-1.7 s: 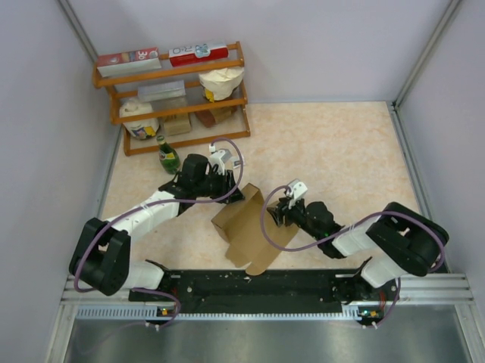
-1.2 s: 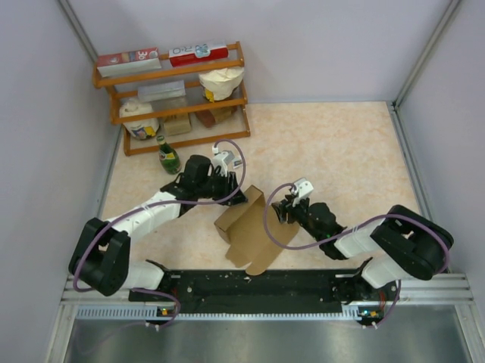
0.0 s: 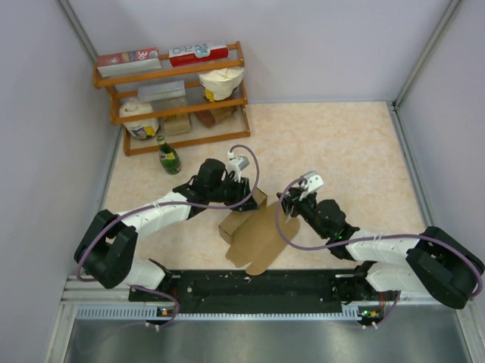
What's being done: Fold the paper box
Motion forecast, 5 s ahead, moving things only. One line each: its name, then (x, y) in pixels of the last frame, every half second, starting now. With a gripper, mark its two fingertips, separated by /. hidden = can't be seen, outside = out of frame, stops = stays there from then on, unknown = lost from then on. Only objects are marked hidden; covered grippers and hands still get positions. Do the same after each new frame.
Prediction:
brown cardboard box: (256, 231) (256, 230) (255, 230) (255, 230) (255, 230) (256, 231) (261, 233) (267, 231) (273, 230) (278, 230) (278, 230)
robot's left gripper: (254, 205)/(259, 207) (248, 193)/(258, 197) (242, 191)/(260, 208) (240, 193)/(258, 212) (235, 192)/(251, 209) (237, 194)/(246, 205) (241, 197)/(245, 202) (244, 198)/(248, 201) (251, 203)/(255, 204) (255, 204)/(258, 205) (256, 205)/(259, 206)
robot's right gripper: (278, 192)/(287, 188) (283, 195)/(297, 190) (294, 194)/(311, 190) (301, 195)/(318, 192) (302, 197)/(320, 194) (302, 197)/(321, 194) (300, 192)/(320, 189) (305, 188)/(326, 184) (307, 193)/(331, 190) (305, 196)/(329, 193) (305, 196)/(329, 194)

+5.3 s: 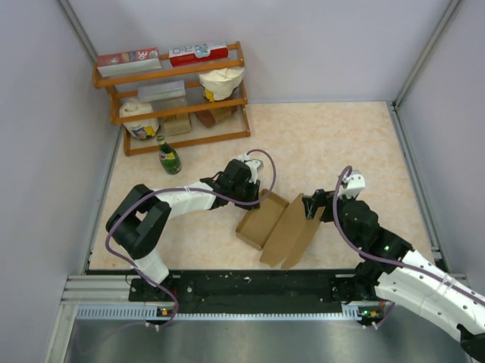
robot's left gripper: (255, 205)/(259, 206) (255, 205)/(258, 206) (254, 206)/(257, 207) (255, 205)/(259, 206) (255, 205)/(259, 206) (253, 203)/(266, 207) (247, 197)/(267, 203) (241, 189)/(261, 194) (248, 186)/(248, 186) (246, 190)/(246, 190) (250, 191)/(250, 191)
robot's right gripper: (304, 197)/(328, 194) (295, 201)/(317, 197) (303, 193)/(325, 192) (310, 197)/(330, 202) (301, 215)/(310, 220) (299, 218)/(301, 219) (299, 215)/(300, 215) (300, 213)/(301, 213) (301, 213)/(302, 213) (301, 212)/(301, 212) (295, 211)/(295, 211)

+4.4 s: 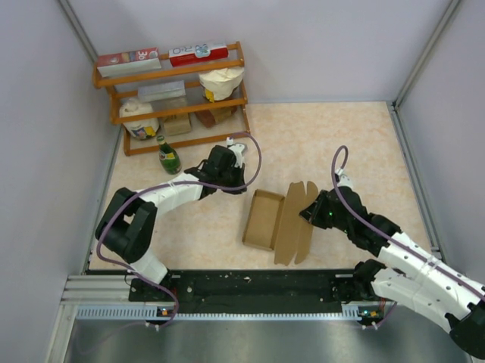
robot's left gripper: (245, 189)/(245, 189) (249, 191)/(249, 191) (252, 194)/(252, 194) (235, 184)/(239, 184) (230, 164)/(243, 165) (230, 160)/(246, 161) (226, 160)/(246, 159) (230, 164)/(249, 164) (233, 164)/(246, 164) (235, 165)/(245, 165) (231, 158)/(241, 159)
robot's right gripper: (301, 212)/(302, 213) (296, 211)/(296, 211) (292, 210)/(292, 210) (296, 209)/(296, 210) (303, 211)/(303, 211) stops

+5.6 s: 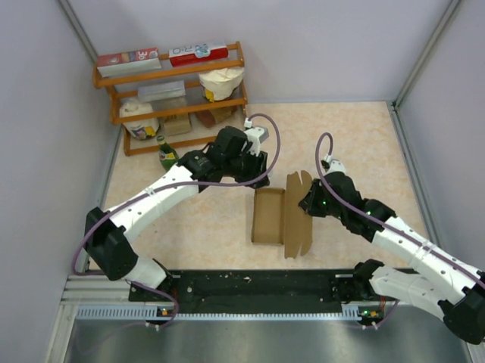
brown cardboard box: (283, 216) (282, 216) (284, 216) (290, 213) (296, 212) (296, 211) (291, 206) stops
small white packet: hidden (267, 218) (270, 226) (280, 231) (290, 233) (294, 232) (293, 227) (299, 221) stops
robot's left gripper: (259, 179)/(268, 183) (263, 204)/(275, 211) (255, 199)/(272, 207) (220, 169)/(240, 174) (212, 174)/(233, 178) (221, 167)/(239, 174) (227, 166)/(244, 176) (229, 172)/(245, 184) (243, 175)/(254, 191) (250, 183)/(257, 194) (257, 184)/(261, 191)
robot's right gripper: (301, 203)/(301, 203) (300, 204)/(300, 204) (300, 202)/(300, 202) (296, 191)/(297, 191) (298, 194)/(299, 193) (295, 195)/(295, 194) (285, 186)/(285, 186) (282, 183)/(282, 183) (283, 189)/(283, 189) stops

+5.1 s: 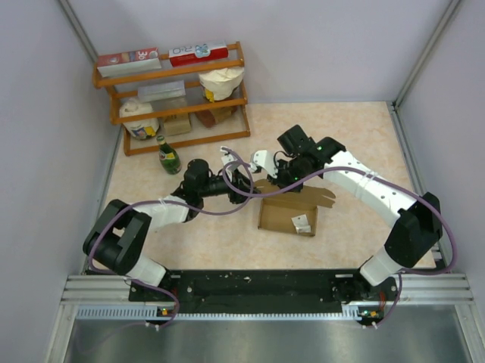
brown cardboard box: (291, 207) (291, 208) (291, 207) (288, 203) (282, 198) (279, 198) (279, 197) (279, 196) (278, 196) stops
small white packet: (301, 224) (301, 225) (301, 226) (298, 224) (289, 221) (284, 222) stops
robot's left gripper: (258, 185)/(261, 192) (260, 189)/(262, 193) (262, 192)/(262, 192) (258, 189)/(258, 189) (252, 179)/(252, 179) stops
robot's right gripper: (282, 191)/(282, 191) (282, 191)/(282, 191) (282, 192)/(282, 190) (289, 172)/(299, 159) (311, 173)/(328, 168) (318, 172)/(335, 169) (313, 180)/(329, 175) (307, 190)/(316, 187) (307, 189)/(312, 188) (303, 189)/(306, 188) (303, 188)/(304, 188)

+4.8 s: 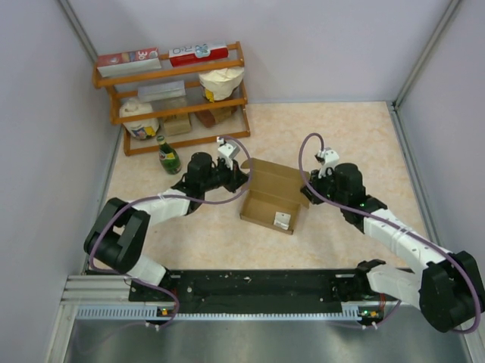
small white packet: (282, 220) (286, 218) (286, 219) (288, 220) (284, 209) (283, 207) (282, 208) (283, 206) (285, 204) stops
robot's left gripper: (250, 177)/(250, 177) (248, 178)/(248, 178) (250, 180)/(250, 180) (251, 183)/(251, 183) (248, 173)/(248, 173) (248, 172)/(248, 172) (248, 172)/(248, 172) (250, 164)/(250, 164) (250, 169)/(250, 169) (249, 173)/(249, 173) (249, 176)/(249, 176)
robot's right gripper: (301, 189)/(302, 189) (304, 184)/(305, 184) (305, 186)/(305, 186) (305, 186)/(305, 186) (301, 177)/(301, 177) (300, 173)/(300, 173) (299, 180)/(299, 180) (301, 169)/(302, 169) (300, 171)/(301, 171) (300, 176)/(300, 176) (300, 177)/(300, 177)

